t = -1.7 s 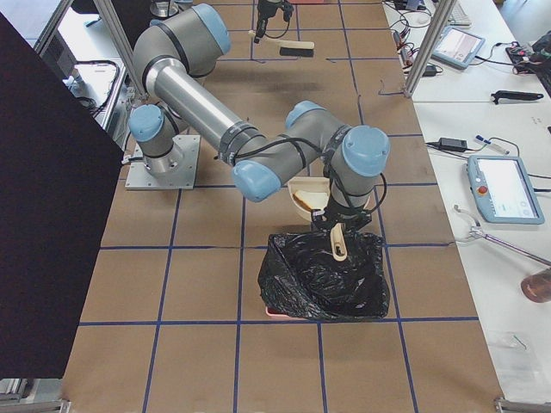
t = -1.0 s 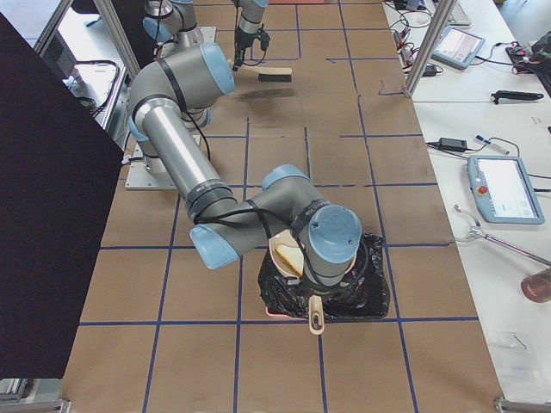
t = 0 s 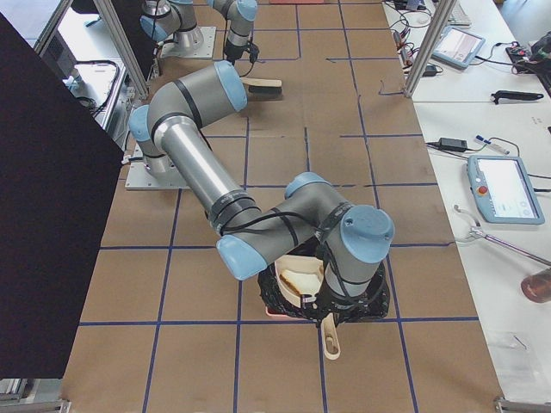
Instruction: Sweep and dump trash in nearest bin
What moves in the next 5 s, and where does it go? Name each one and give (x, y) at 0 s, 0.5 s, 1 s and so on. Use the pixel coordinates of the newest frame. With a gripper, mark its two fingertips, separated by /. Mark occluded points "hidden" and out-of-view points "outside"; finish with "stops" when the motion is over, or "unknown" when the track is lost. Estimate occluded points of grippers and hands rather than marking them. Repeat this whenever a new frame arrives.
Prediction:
large white bread slice: (300, 282) (303, 280) (305, 278) (302, 277) (298, 275) (294, 277) (292, 281) (290, 285) (296, 283) (301, 277) (302, 267)
small yellowish bread piece: (330, 272) (332, 270) (333, 269) (330, 268) (327, 268) hidden hidden hidden hidden hidden (347, 281)
yellow potato-shaped item: hidden hidden hidden hidden hidden hidden hidden (336, 289) (342, 285) (346, 279) (345, 270)
robot's left gripper: (225, 77)/(225, 81) (226, 78)/(226, 82) (227, 78)/(227, 82) (227, 79)/(226, 82) (228, 78)/(227, 84) (238, 71)/(237, 79) (262, 37)/(261, 46) outside/(274, 6) outside stops
robot's right gripper: (317, 327)/(331, 328) (324, 321)/(337, 322) (327, 317)/(340, 319) (324, 313)/(337, 315) (319, 307)/(333, 309) (311, 313)/(324, 315) (308, 318)/(322, 320) (307, 319)/(321, 322) (315, 317)/(330, 320) (328, 304)/(343, 306) (329, 301)/(344, 303)

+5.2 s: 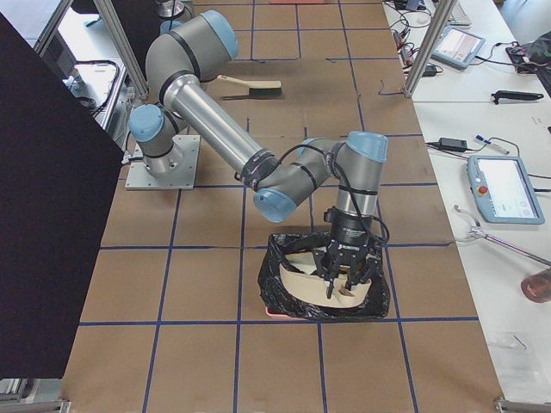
beige dustpan: (325, 286) (335, 272) (344, 257) (353, 241) (359, 212) (364, 183) (364, 155) (360, 126) (356, 98) (347, 87) (339, 82)
robot's right gripper: (329, 300)/(343, 302) (332, 299)/(346, 300) (350, 288)/(365, 287) (353, 261)/(366, 260) (342, 235)/(355, 235) (336, 206)/(347, 209) (333, 163)/(342, 168) (330, 124)/(337, 130) (324, 96)/(329, 101) (314, 83)/(317, 89) (311, 76)/(313, 81)

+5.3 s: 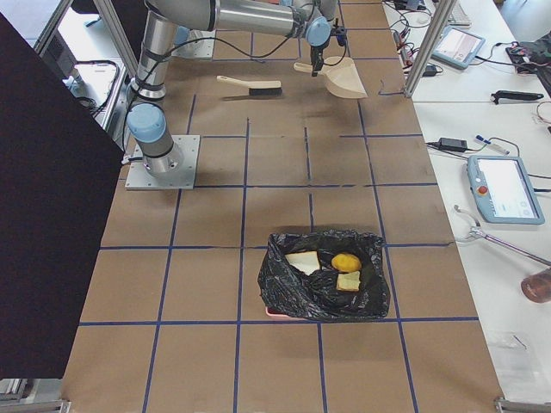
robot's right gripper: (313, 72)/(314, 76) (310, 76)/(311, 81) (313, 79)/(314, 84) (313, 80)/(314, 85) (312, 81)/(312, 86) (313, 75)/(315, 88) (320, 71)/(321, 85) (319, 69)/(320, 84) (309, 72)/(311, 88) (289, 65)/(291, 82) (287, 62)/(288, 79)

